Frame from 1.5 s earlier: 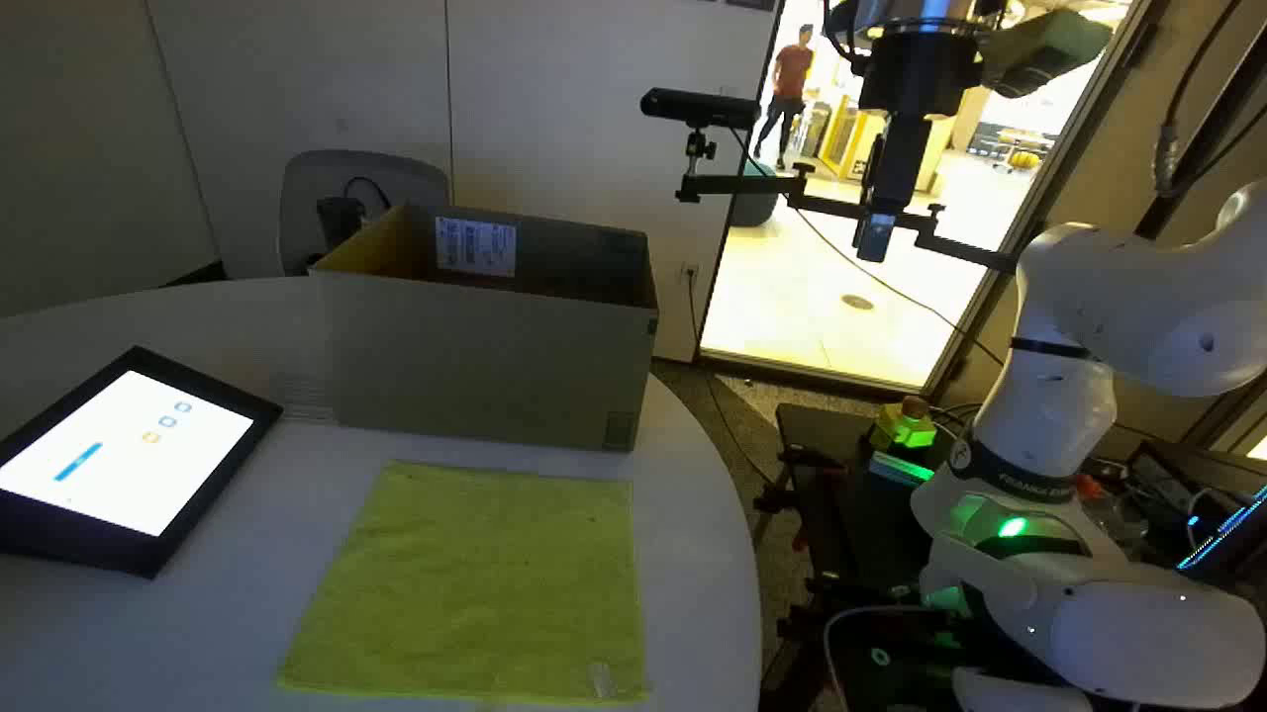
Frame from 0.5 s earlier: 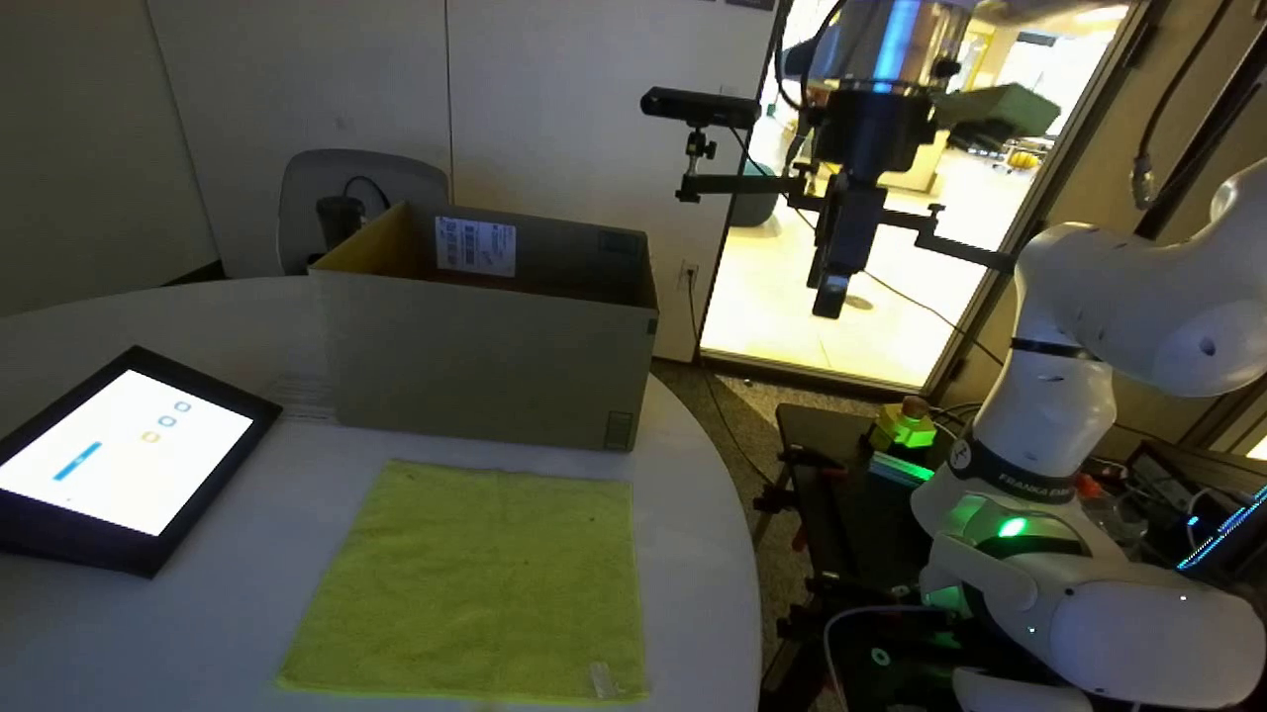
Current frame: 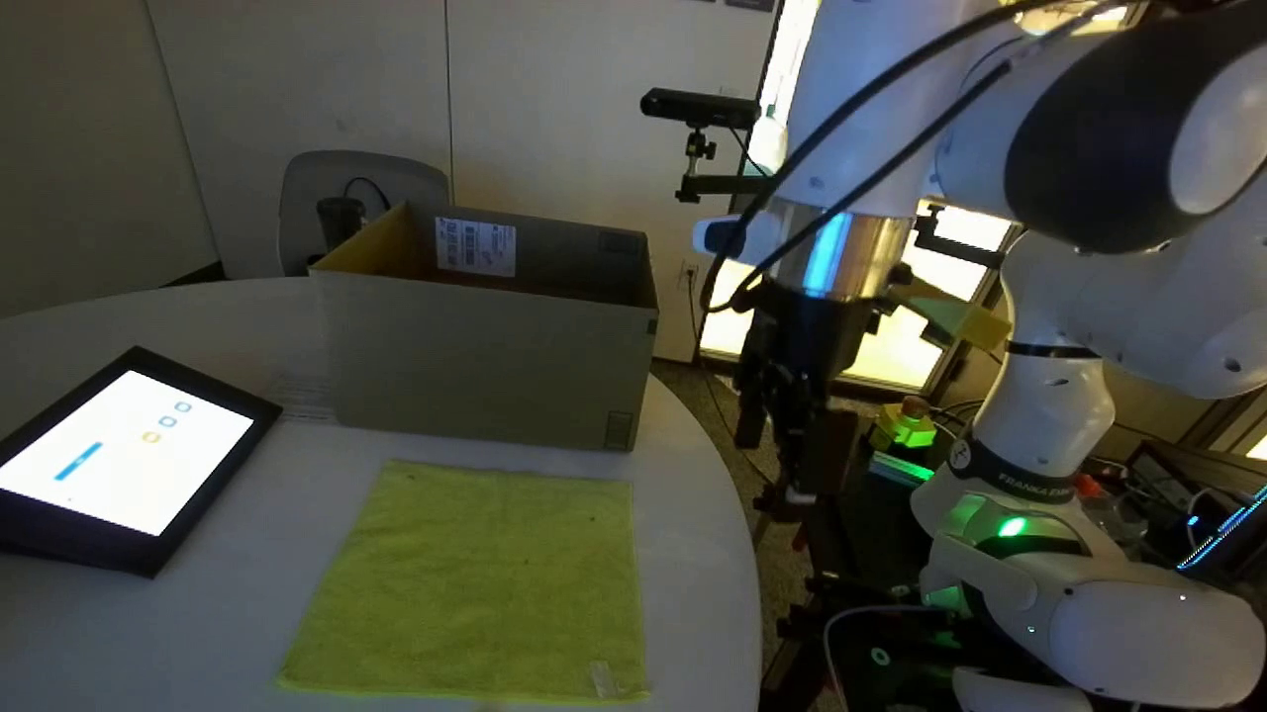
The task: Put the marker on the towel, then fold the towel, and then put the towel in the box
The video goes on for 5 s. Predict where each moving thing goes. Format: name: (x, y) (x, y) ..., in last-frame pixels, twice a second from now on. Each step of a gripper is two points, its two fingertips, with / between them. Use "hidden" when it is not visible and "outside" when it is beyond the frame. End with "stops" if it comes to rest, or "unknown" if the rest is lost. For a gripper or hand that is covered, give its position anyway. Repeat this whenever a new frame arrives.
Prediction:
gripper: (743, 443)/(779, 511) (698, 572)/(754, 664) (634, 691)/outside outside outside outside outside outside outside outside outside

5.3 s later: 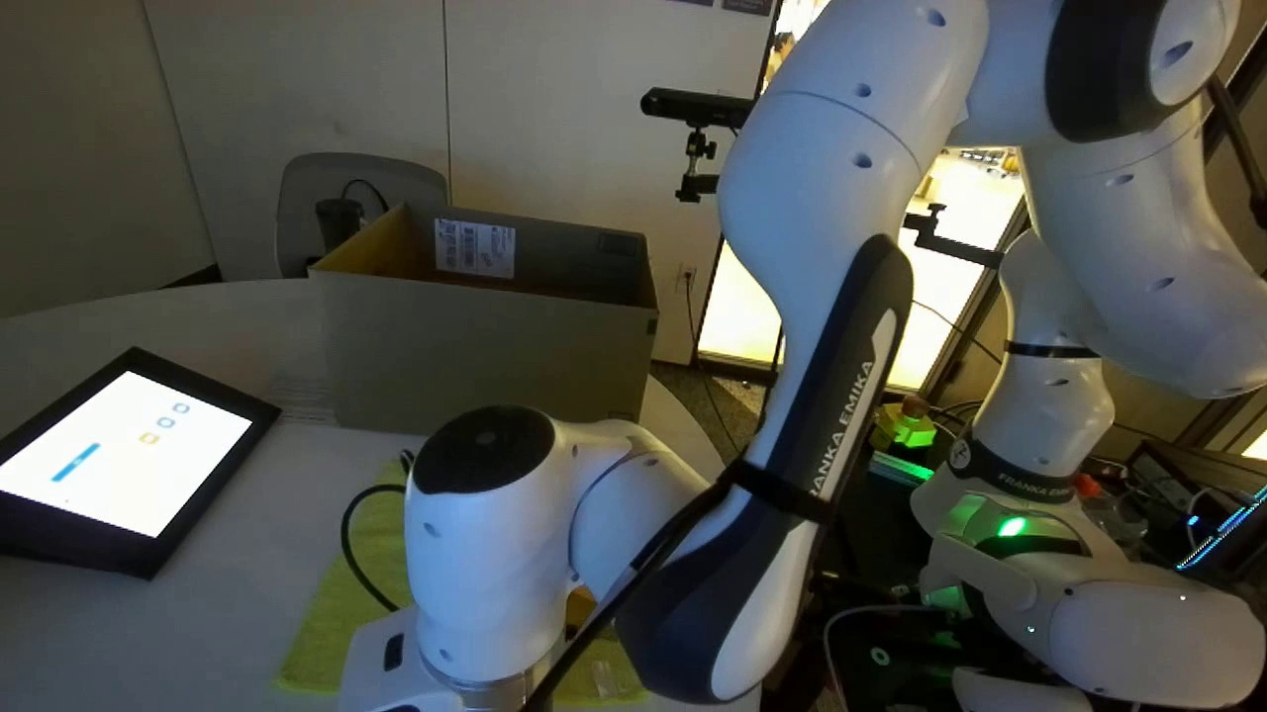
black and white marker: hidden (479, 676) (493, 583) (503, 555) stops
gripper: outside (467, 687)/(475, 700) (484, 582)/(486, 593) (497, 549)/(494, 558) (506, 544)/(501, 553) (511, 538)/(493, 568) (515, 491)/(475, 546) (580, 479)/(542, 526) (614, 501)/(580, 542) (626, 493)/(592, 527) (638, 493)/(604, 526)

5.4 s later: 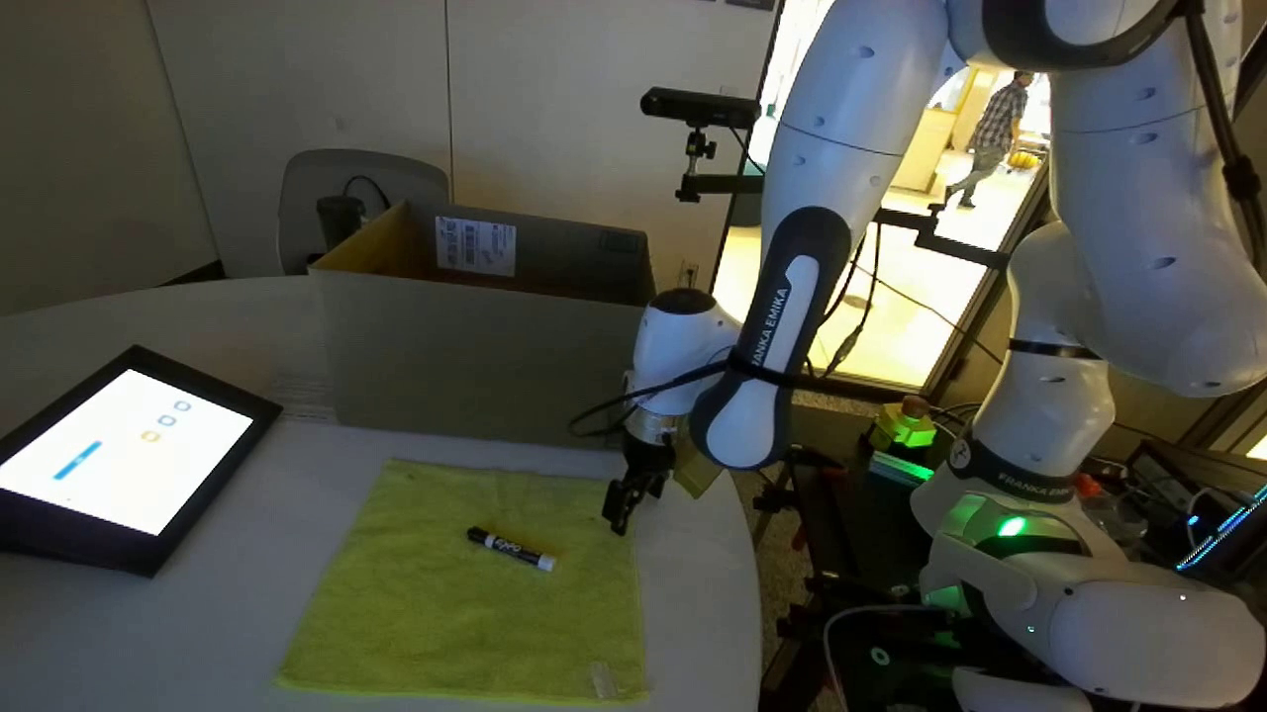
yellow-green towel: (479, 585) (479, 585) (479, 585) (480, 584) (481, 583) (490, 580) (491, 579) (483, 590) (472, 605) (472, 621) (481, 636)
gripper: (652, 496)/(619, 531) (647, 496)/(613, 529) (632, 480)/(594, 507) (622, 488)/(584, 514) (615, 495)/(582, 517) (596, 508)/(586, 515) (589, 522)/(587, 524) (574, 524)/(573, 527) (568, 574)/(567, 578) (630, 690)/(631, 698) (642, 690)/outside

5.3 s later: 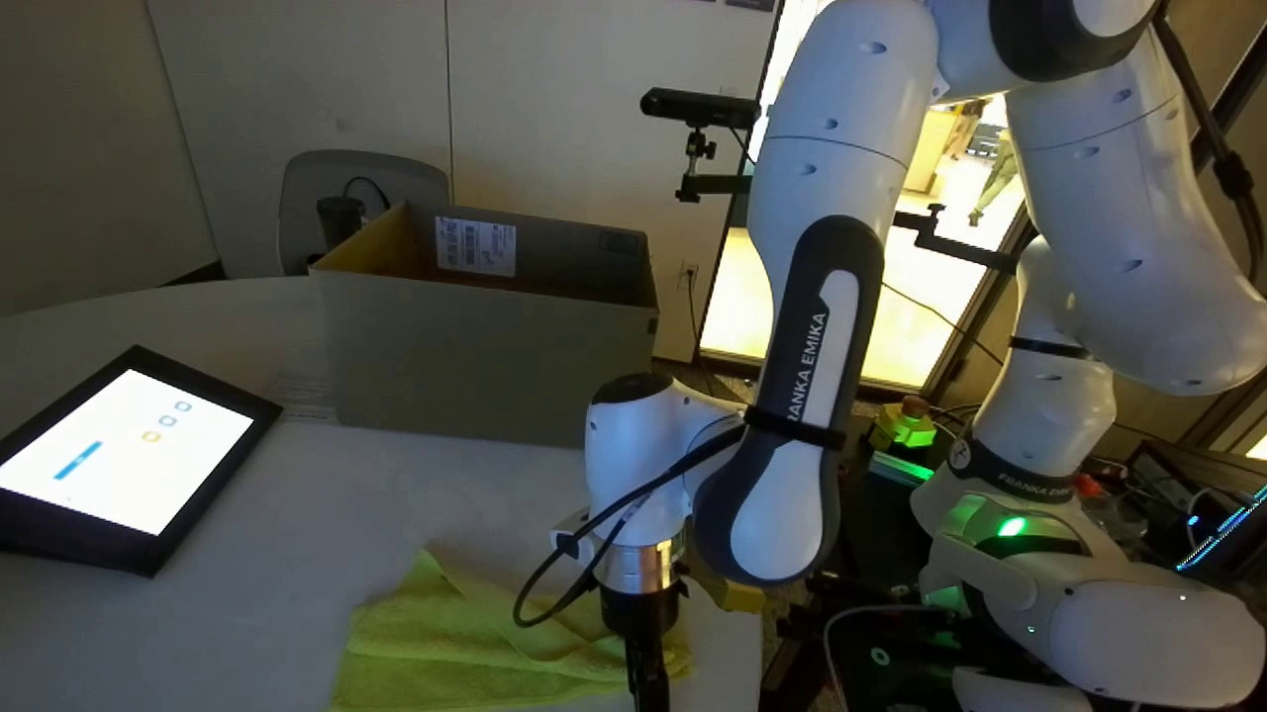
yellow-green towel: (485, 645) (485, 645) (485, 645) (485, 645) (485, 645) (484, 645) (479, 645) (471, 643) (459, 635) (453, 623) (447, 625)
gripper: (636, 674)/outside (649, 648)/outside (666, 615)/(681, 683) (664, 593)/(672, 658) (663, 591)/(668, 658) (667, 602)/(671, 653) (665, 623)/(666, 635) (646, 612)/(646, 621) (608, 578)/(609, 587) (585, 545)/(586, 553) (569, 547)/(569, 556)

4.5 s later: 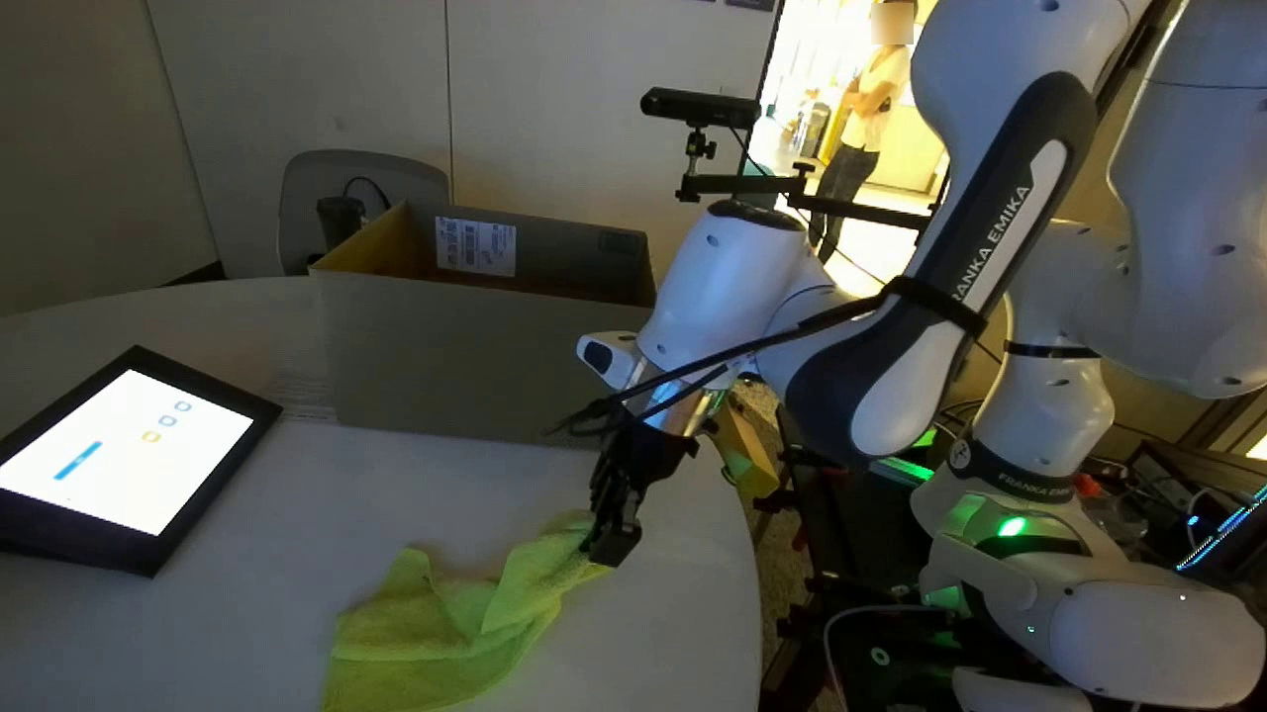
yellow-green towel: (453, 623) (448, 625) (431, 628) (411, 638) (400, 629) (389, 619) (382, 612) (381, 614) stops
gripper: (587, 547)/(587, 555) (570, 545)/(570, 554) (525, 569)/(524, 578) (475, 606)/(473, 617) (444, 623)/(441, 633) (402, 613)/(399, 619) (375, 587)/(354, 624) (408, 569)/(367, 644) (432, 560)/(402, 631) (425, 567)/(405, 637) (410, 586)/(401, 658)

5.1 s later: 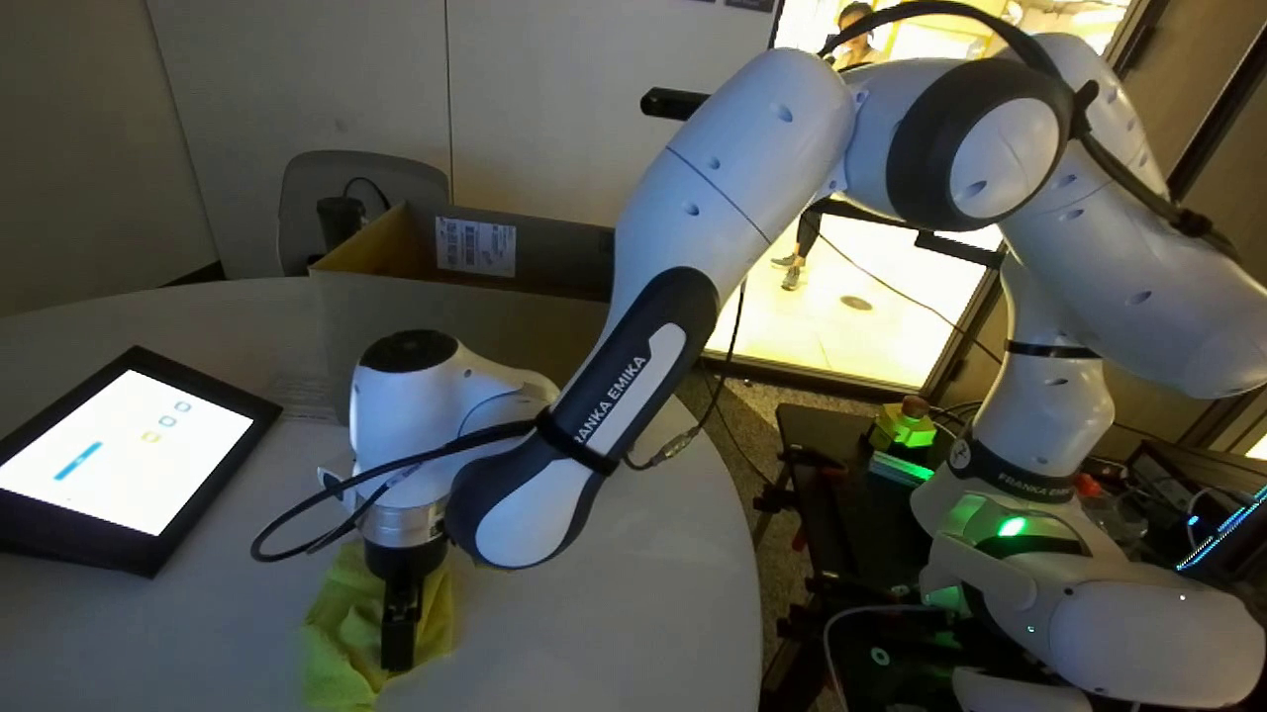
yellow-green towel: (376, 623) (374, 627) (381, 622) (399, 566) (418, 503) (438, 418) (469, 266) (519, 215) (549, 251) (544, 277) hidden
gripper: (409, 589)/(402, 661) (408, 599)/(402, 669) (403, 619)/(401, 651) (434, 604)/(433, 607) (437, 536)/(436, 540) (445, 415)/(444, 420) (467, 237)/(464, 239) (515, 182)/(511, 184) (550, 229)/(546, 230) (567, 261)/(544, 267) (578, 245)/(526, 258)

